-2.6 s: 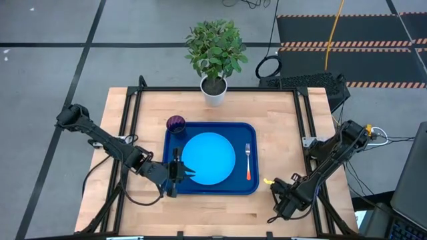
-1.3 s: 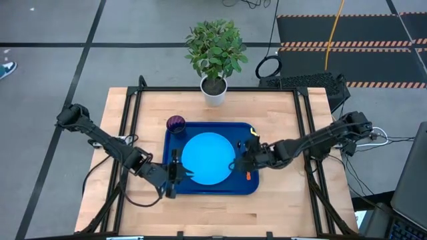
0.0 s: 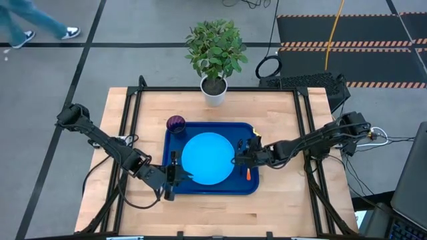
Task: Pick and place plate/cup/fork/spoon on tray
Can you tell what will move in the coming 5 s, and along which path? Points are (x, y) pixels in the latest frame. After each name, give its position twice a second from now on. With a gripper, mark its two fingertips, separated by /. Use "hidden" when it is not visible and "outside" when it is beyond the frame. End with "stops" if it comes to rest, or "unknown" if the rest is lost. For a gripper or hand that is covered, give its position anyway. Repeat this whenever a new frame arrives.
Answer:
robot's left gripper: (193, 176)/(192, 178) (193, 176)/(192, 178) (192, 177)/(192, 180) (193, 179)/(192, 181) (193, 179)/(192, 181) (193, 179)/(192, 181) (193, 179)/(192, 181) (192, 179)/(192, 181) (192, 179)/(192, 181) (200, 178)/(199, 181) (210, 154)/(210, 156)
robot's right gripper: (238, 155)/(238, 155) (238, 156)/(238, 156) (238, 156)/(238, 156) (240, 157)/(240, 157) (239, 158)/(239, 158) (239, 158)/(239, 158) (239, 158)/(240, 158) (238, 158)/(240, 157) (238, 159)/(240, 157) (240, 158)/(241, 155) (247, 141)/(248, 139)

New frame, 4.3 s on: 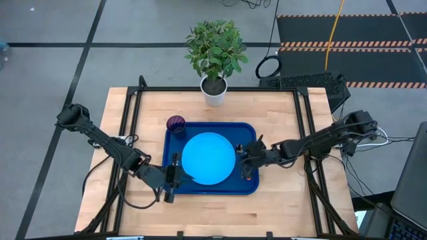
robot's left gripper: (194, 179)/(194, 181) (207, 165)/(207, 167) (211, 151)/(211, 153) stops
robot's right gripper: (238, 160)/(240, 158) (246, 145)/(248, 142) (245, 140)/(247, 137) (242, 140)/(244, 137) (245, 137)/(246, 134) (240, 139)/(241, 137) (240, 142)/(241, 139) (238, 137)/(240, 135) stops

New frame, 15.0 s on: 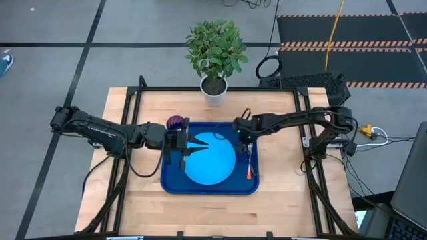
robot's right gripper: (240, 140)/(240, 140) (246, 144)/(246, 144) (244, 150)/(245, 149) (242, 154)/(242, 153) stops

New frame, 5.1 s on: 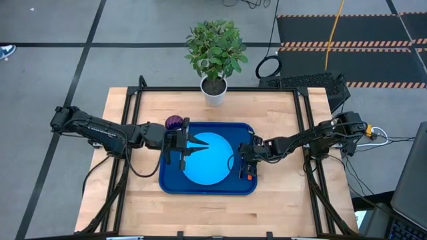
robot's left gripper: (209, 145)/(209, 147) (209, 145)/(209, 147) (209, 145)/(209, 147) (209, 145)/(209, 147) (209, 145)/(209, 147) (209, 145)/(209, 147) (209, 145)/(209, 147) (209, 145)/(209, 147) (206, 146)/(205, 148) (192, 145)/(192, 147) (192, 145)/(192, 147)
robot's right gripper: (242, 158)/(242, 156) (242, 158)/(242, 156) (242, 158)/(242, 156) (240, 159)/(241, 158) (239, 159)/(239, 158) (239, 159)/(239, 158) (237, 158)/(237, 157) (235, 148)/(236, 147) (243, 143)/(243, 141) (237, 145)/(237, 144) (240, 143)/(240, 142)

